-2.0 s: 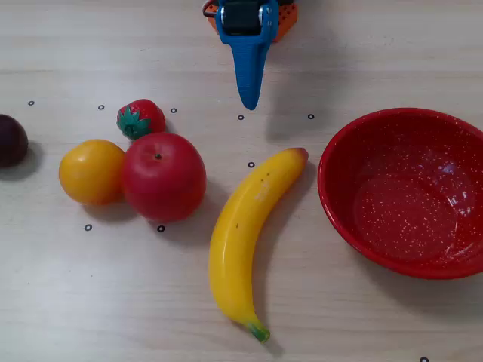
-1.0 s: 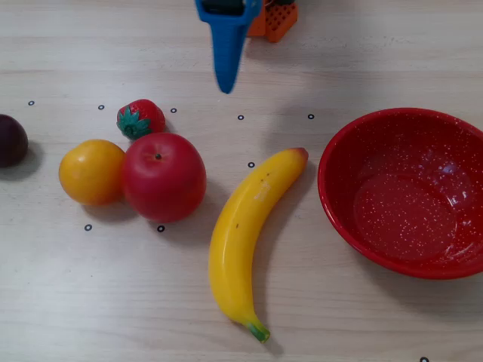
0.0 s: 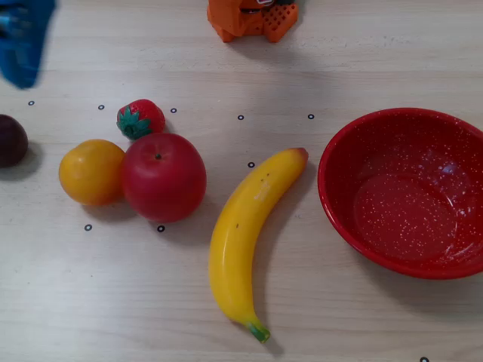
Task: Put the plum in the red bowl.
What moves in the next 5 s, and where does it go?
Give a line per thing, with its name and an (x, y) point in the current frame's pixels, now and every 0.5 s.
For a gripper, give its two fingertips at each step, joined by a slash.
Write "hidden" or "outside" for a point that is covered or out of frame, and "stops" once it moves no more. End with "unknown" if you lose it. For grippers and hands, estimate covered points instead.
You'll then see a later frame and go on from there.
dark purple plum: (4, 141) (4, 141) (4, 141) (4, 141) (4, 141) (4, 141) (4, 141) (3, 125) (2, 105) (0, 85) (92, 51)
blue robot gripper: (22, 87)/(31, 83) (0, 87)/(8, 72) (0, 110)/(6, 91) (0, 134)/(4, 110) (0, 149)/(6, 123) (0, 155)/(9, 129) (0, 157)/(8, 131) (0, 143)/(6, 114) (0, 126)/(4, 92) (0, 109)/(2, 71) (65, 83)/(99, 47)

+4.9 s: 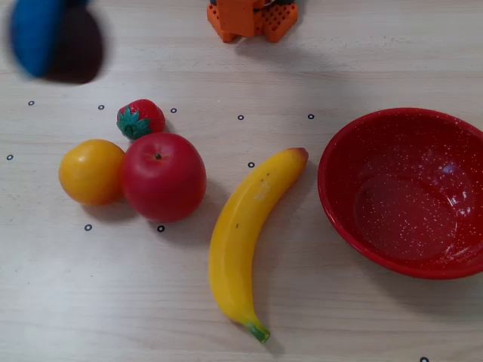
dark purple plum: (66, 44) (259, 91) (438, 135) (416, 156) (396, 176) (399, 175) stops
blue robot gripper: (35, 75)/(75, 41) (258, 130)/(253, 86) (465, 182)/(419, 127) (447, 201)/(403, 139) (429, 211)/(388, 144) (400, 108)/(383, 67) (297, 34)/(294, 15) (224, 39)/(226, 28) (219, 83)/(220, 76) (226, 105)/(227, 100) (228, 109)/(229, 103)

